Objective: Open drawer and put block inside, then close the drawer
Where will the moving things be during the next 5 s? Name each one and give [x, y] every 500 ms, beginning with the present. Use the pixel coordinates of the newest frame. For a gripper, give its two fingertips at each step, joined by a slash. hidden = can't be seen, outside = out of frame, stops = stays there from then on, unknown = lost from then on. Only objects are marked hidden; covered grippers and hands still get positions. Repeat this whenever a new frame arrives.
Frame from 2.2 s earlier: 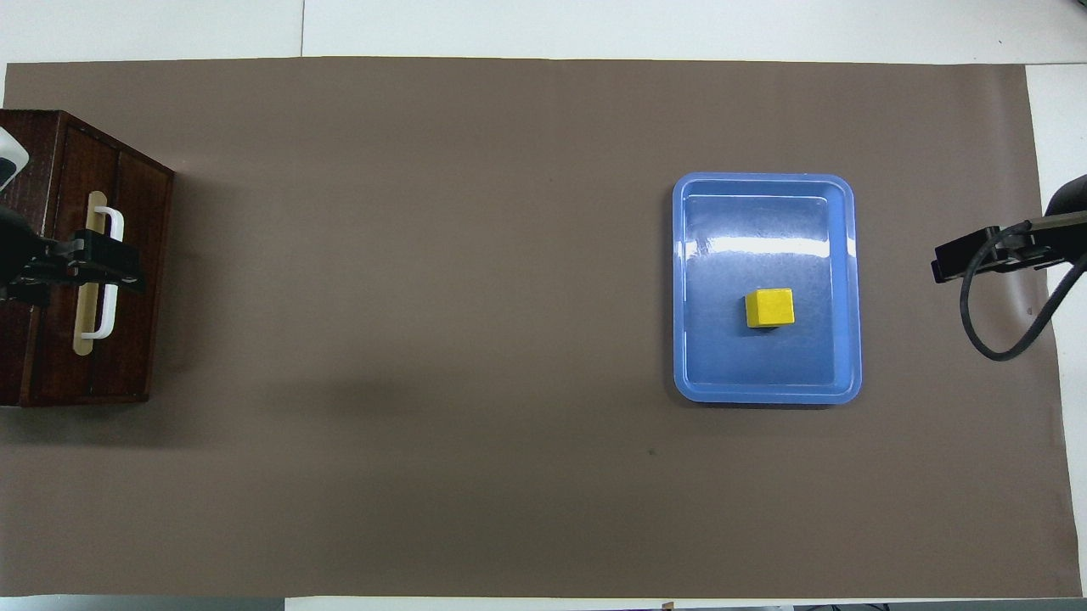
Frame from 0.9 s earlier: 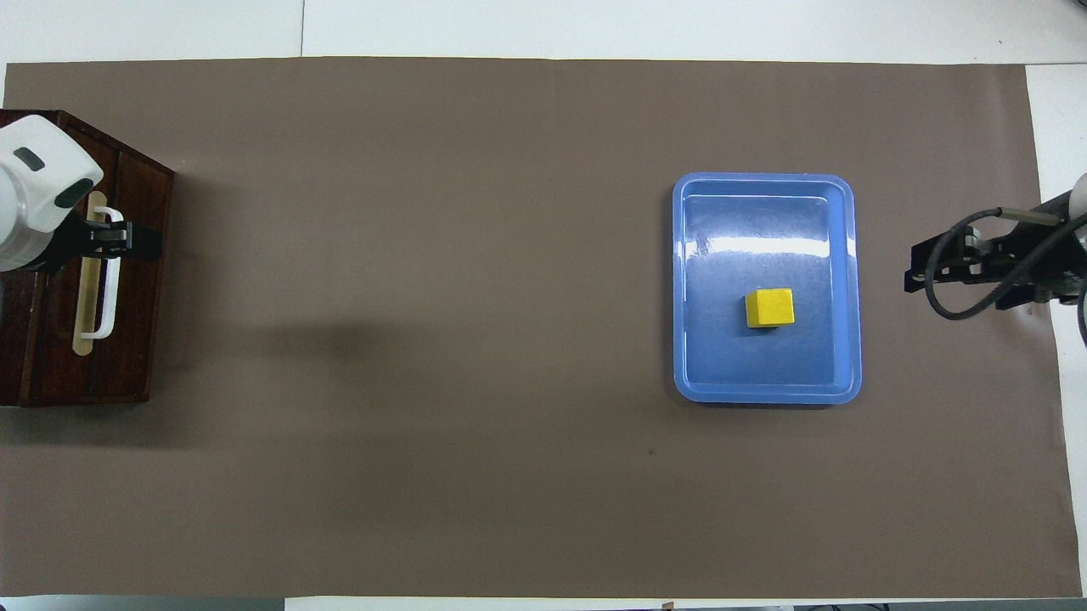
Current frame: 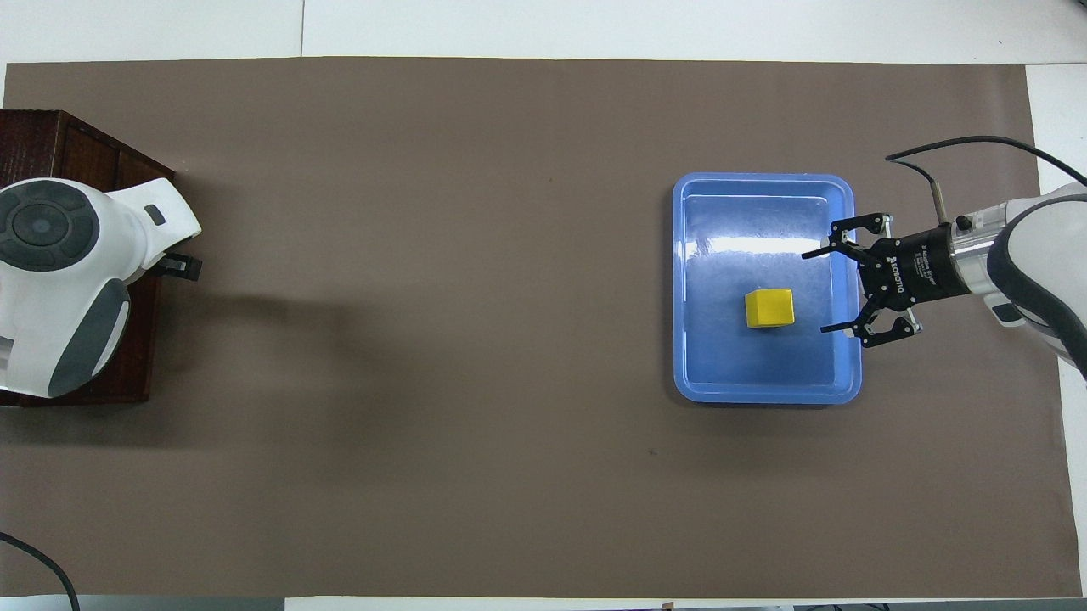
yellow block: [769, 307] [769, 307] [769, 307] [769, 307] [769, 307] [768, 313] [749, 268] [614, 243] [576, 246] [574, 244] [546, 241]
wooden drawer with white handle: [78, 265] [88, 265] [145, 258] stops
robot's left gripper: [175, 264]/[96, 248] [191, 266]/[115, 254] [330, 264]/[259, 263] [338, 248]/[264, 258] [350, 207]/[294, 267] [434, 225]/[406, 302] [448, 218]/[446, 297] [512, 210]/[520, 287] [549, 216]/[564, 291] [559, 215]/[574, 284] [573, 228]/[581, 273]
robot's right gripper: [821, 322]/[803, 255] [813, 327]/[800, 265] [801, 334]/[787, 273] [791, 341]/[778, 282] [788, 340]/[775, 281] [780, 331]/[772, 292] [760, 284]/[754, 246] [621, 263]/[617, 219] [581, 270]/[579, 226] stops

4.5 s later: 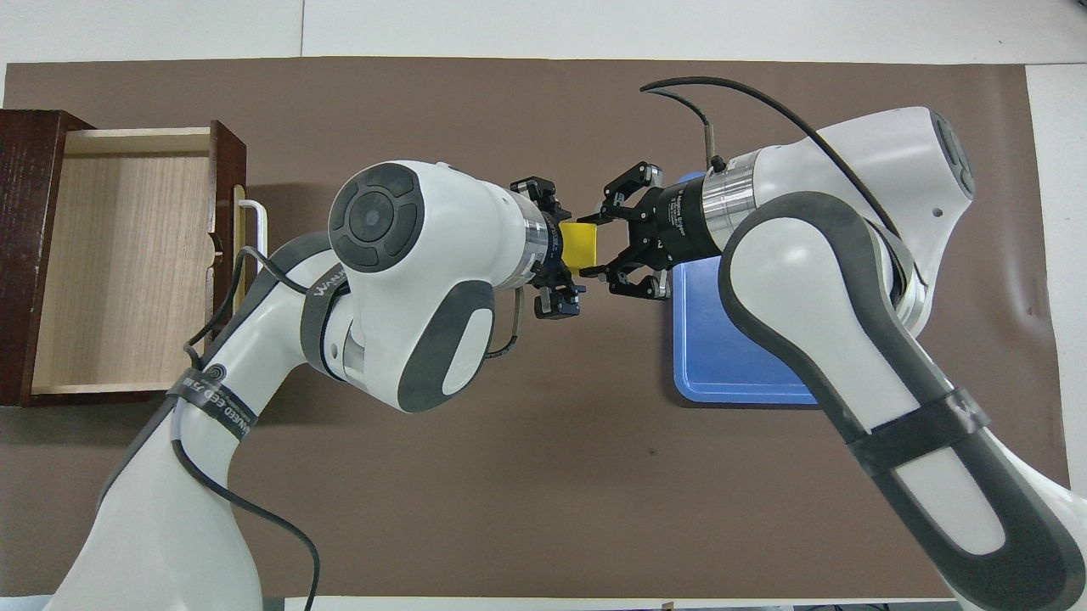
yellow block: [574, 244] [545, 241] [516, 238] [439, 235] [122, 231] [143, 277] [149, 280] hidden [109, 285] hidden hidden
wooden drawer with white handle: [146, 258] [146, 258] [146, 258] [146, 258] [146, 258] [146, 258] [146, 258] [132, 257] [101, 258] [78, 261] [78, 261]
robot's left gripper: [560, 215]/[575, 283] [573, 228]/[581, 273] [570, 225]/[578, 267] [437, 209]/[442, 255] [123, 208]/[122, 257] [146, 257]/[147, 299] [200, 218]/[199, 292] [230, 235]/[228, 302] [128, 231]/[132, 299] [81, 241]/[81, 309] [105, 228]/[91, 298]
robot's right gripper: [583, 269]/[581, 224] [585, 270]/[582, 226] [588, 269]/[587, 215] [607, 269]/[606, 192] [738, 265]/[713, 187] [920, 276]/[845, 241] [1041, 249]/[949, 262] [1039, 244]/[948, 256] [1036, 266]/[946, 274] stops

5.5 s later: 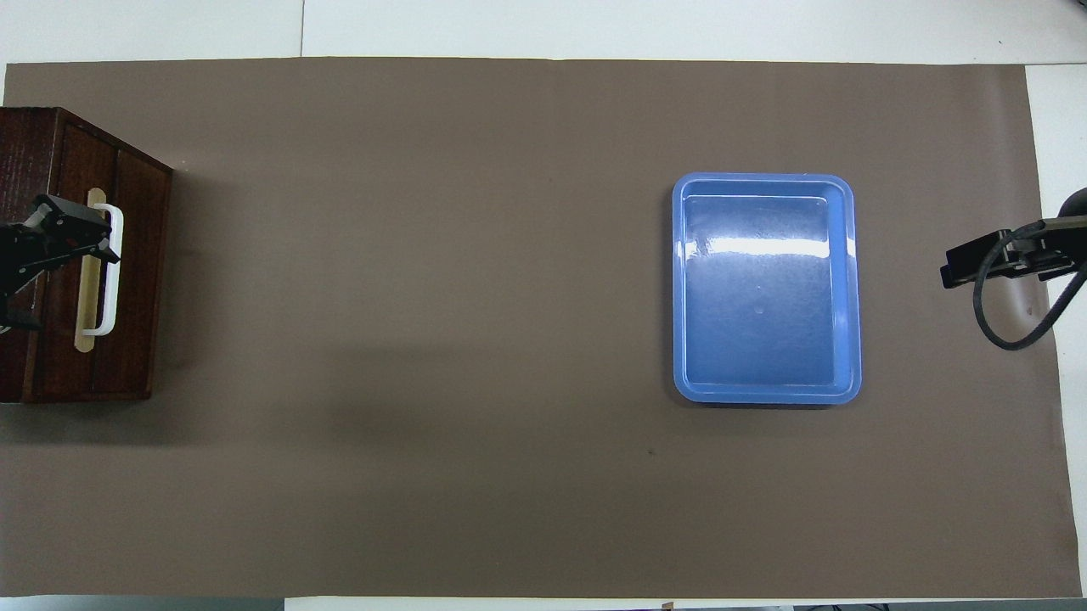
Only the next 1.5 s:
robot's left gripper: [105, 254]/[34, 317] [171, 282]/[80, 302] [138, 273]/[46, 290] [141, 284]/[48, 300]

